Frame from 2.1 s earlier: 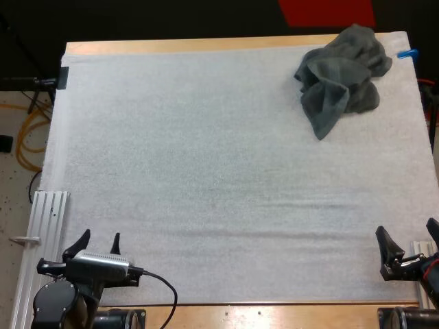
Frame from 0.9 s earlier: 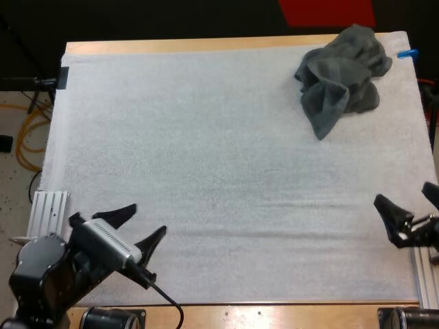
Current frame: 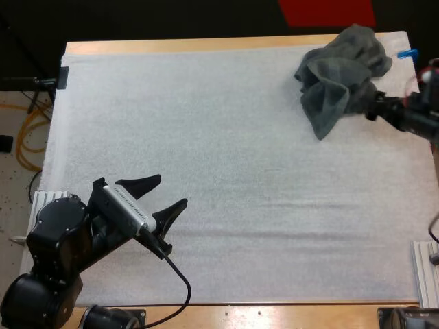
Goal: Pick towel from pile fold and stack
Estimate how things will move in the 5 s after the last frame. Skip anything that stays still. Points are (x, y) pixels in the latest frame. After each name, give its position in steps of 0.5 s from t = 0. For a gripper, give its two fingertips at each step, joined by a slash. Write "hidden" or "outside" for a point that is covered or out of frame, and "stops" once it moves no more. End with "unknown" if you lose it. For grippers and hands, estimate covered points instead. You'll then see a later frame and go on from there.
dark gray towel: (338, 93) (338, 93) (336, 91) (361, 81) (359, 147) (223, 155) (244, 183) (252, 186) stops
robot's left gripper: (161, 182)/(185, 202) (167, 177)/(190, 195) (171, 180)/(193, 198) (175, 184)/(196, 202) (173, 192)/(192, 213) (167, 200)/(187, 221) (164, 201)/(185, 221) (164, 202)/(185, 222) (162, 206)/(183, 225) (160, 205)/(182, 223) (161, 215)/(183, 230)
robot's right gripper: (361, 104)/(401, 99) (333, 104)/(363, 107) (342, 96)/(342, 96) (381, 46)/(382, 46) (352, 103)/(352, 103) (250, 131)/(251, 131) (293, 166)/(304, 160) (313, 168)/(345, 154) (335, 194)/(369, 178) (326, 220)/(357, 210) (309, 214)/(334, 210)

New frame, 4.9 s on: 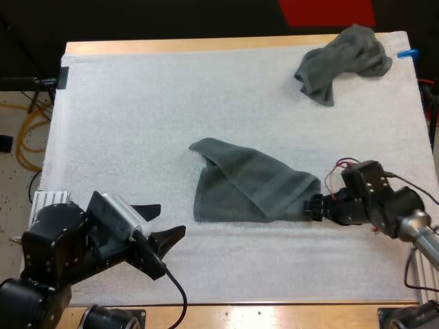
robot's left gripper: (160, 212)/(182, 229) (162, 219)/(184, 234) (162, 218)/(184, 234) (185, 202)/(206, 209) (200, 203)/(220, 203) (203, 206)/(223, 203) (215, 213)/(231, 208) (218, 212)/(218, 212) (207, 175)/(207, 175) (205, 174)/(205, 174) (201, 171)/(201, 171)
robot's right gripper: (309, 211)/(337, 206) (299, 214)/(319, 212) (310, 219)/(311, 219) (314, 221)/(315, 221) (314, 221)/(315, 221) (314, 221)/(315, 221) (314, 221)/(315, 221) (314, 220)/(315, 220) (303, 185)/(304, 185) (307, 186)/(309, 186) (297, 185)/(299, 186)

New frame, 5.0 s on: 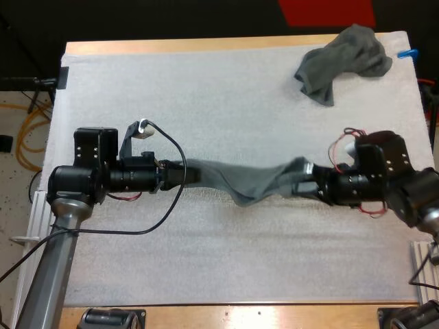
dark gray towel: (249, 180) (244, 173) (243, 218) (243, 243) (250, 249) (257, 249) stops
robot's left gripper: (201, 171)/(201, 171) (194, 173)/(194, 173) (197, 236)/(197, 236) (191, 256)/(191, 256) (197, 239)/(197, 239) (182, 189)/(195, 189) (146, 187)/(166, 191) (138, 189)/(159, 193) (138, 196)/(158, 199) stops
robot's right gripper: (297, 185)/(299, 186) (298, 173)/(299, 173) (308, 232)/(309, 231) (316, 272)/(317, 272) (316, 265)/(317, 265) (341, 269)/(373, 254) (302, 255)/(332, 227) (277, 268)/(293, 246) (273, 269)/(284, 253) (273, 273)/(283, 257) (280, 265)/(281, 263)

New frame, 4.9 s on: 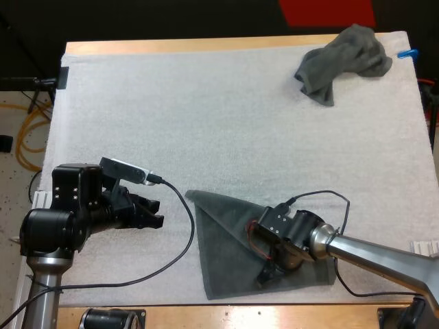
dark gray towel: (258, 250) (258, 249) (260, 249) (260, 249) (260, 249) (258, 240) (250, 194) (244, 186) (241, 235) (238, 226) (238, 216)
robot's left gripper: (139, 196)/(160, 200) (140, 196)/(160, 200) (158, 189)/(177, 194) (184, 202)/(202, 206) (194, 208)/(211, 210) (209, 209)/(210, 209) (212, 164)/(212, 164) (193, 189)/(193, 189) (188, 222)/(189, 222) (204, 172)/(204, 172) (201, 165)/(201, 164)
robot's right gripper: (280, 265)/(280, 263) (276, 250)/(277, 248) (288, 241)/(289, 240) (289, 240)/(290, 239) (289, 240)/(290, 239) (291, 237)/(292, 236) (309, 189)/(310, 187) (303, 189)/(304, 187) (302, 223)/(303, 221) (285, 180)/(287, 179) (287, 167)/(288, 166)

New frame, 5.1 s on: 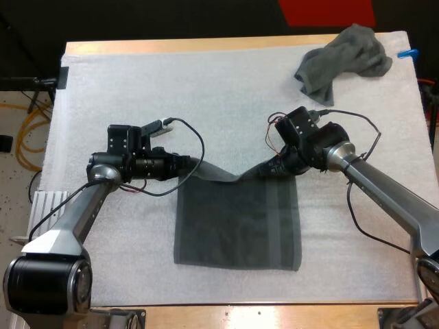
robot's left gripper: (199, 161)/(200, 161) (198, 161)/(205, 157) (184, 170)/(194, 170) (158, 173)/(170, 176) (144, 196)/(165, 201) (132, 230)/(159, 233) (132, 233)/(159, 236) (133, 235)/(160, 238) (137, 229)/(163, 233) (164, 235)/(186, 240) (167, 249)/(192, 246)
robot's right gripper: (287, 163)/(288, 162) (282, 167)/(294, 160) (291, 191)/(314, 174) (288, 186)/(312, 169) (299, 203)/(326, 184) (311, 238)/(340, 224) (296, 264)/(322, 259) (277, 261)/(301, 261) (290, 264)/(291, 264) (298, 272)/(299, 272) (298, 272)/(299, 272)

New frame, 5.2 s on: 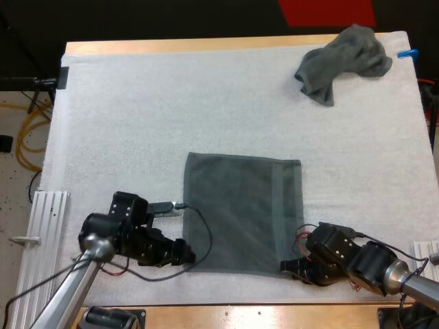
dark gray towel: (243, 216) (243, 216) (243, 216) (244, 224) (243, 218) (242, 202) (243, 200) stops
robot's left gripper: (172, 256)/(196, 251) (188, 260)/(209, 252) (201, 266)/(218, 263) (204, 285)/(204, 285) (219, 249)/(220, 248) (215, 206)/(215, 206) (213, 195)/(213, 195) (209, 196)/(215, 192) (207, 171)/(216, 170) (171, 183)/(191, 192) (158, 209)/(179, 220)
robot's right gripper: (298, 272)/(299, 272) (299, 272)/(300, 272) (299, 272)/(300, 272) (301, 270)/(302, 270) (286, 253)/(287, 252) (293, 207)/(294, 208) (291, 198)/(292, 199) (282, 189)/(295, 194) (271, 167)/(291, 163) (299, 180)/(326, 169) (322, 180)/(361, 168)

